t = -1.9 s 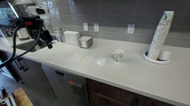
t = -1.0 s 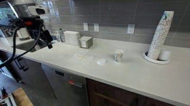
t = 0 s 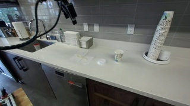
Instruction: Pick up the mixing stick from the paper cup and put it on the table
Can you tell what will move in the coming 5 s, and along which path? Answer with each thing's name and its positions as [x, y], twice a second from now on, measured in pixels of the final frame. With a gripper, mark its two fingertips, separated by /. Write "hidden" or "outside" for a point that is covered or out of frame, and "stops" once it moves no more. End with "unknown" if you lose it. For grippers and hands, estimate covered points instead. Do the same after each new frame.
gripper: [76, 24]/[68, 19] [101, 32]/[96, 24] [105, 35]/[100, 26] [108, 35]/[103, 26] [116, 43]/[112, 34] [120, 50]/[116, 41] [120, 53]/[117, 45] [120, 53]/[117, 45] [118, 55]/[115, 47] [120, 54]/[116, 47] [121, 55]/[118, 49]

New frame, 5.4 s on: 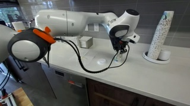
gripper: [121, 54]/[120, 50] [121, 55]/[121, 52] [121, 55]/[121, 54] [121, 54]/[121, 54] [121, 53]/[121, 53] [120, 54]/[120, 54] [121, 56]/[120, 54] [121, 56]/[120, 54] [121, 55]/[120, 53] stops

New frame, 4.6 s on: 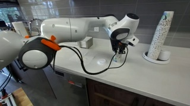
wooden mixing stick: [119, 55] [118, 53] [116, 52] [114, 50] [111, 49] [96, 50] [88, 50] [86, 47] [83, 45] [85, 48] [87, 50]
gripper: [120, 54]/[120, 54] [119, 53]/[119, 52] [121, 47]/[121, 47] [121, 45]/[121, 45] [113, 47]/[113, 46] [97, 49]/[97, 48] [90, 48]/[90, 47] [89, 45]/[89, 45] [85, 44]/[85, 44] [88, 46]/[87, 46] [92, 48]/[91, 48]

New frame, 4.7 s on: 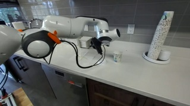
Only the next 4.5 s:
wooden mixing stick: [86, 49] [88, 50] [90, 52] [90, 54] stops
gripper: [90, 47]/[90, 47] [92, 49]/[92, 49] [92, 51]/[92, 50] [93, 53]/[92, 50] [95, 56]/[92, 50] [95, 53]/[90, 46] [101, 47]/[95, 42] [106, 44]/[97, 41] [100, 39]/[91, 37] [94, 36]/[85, 34]

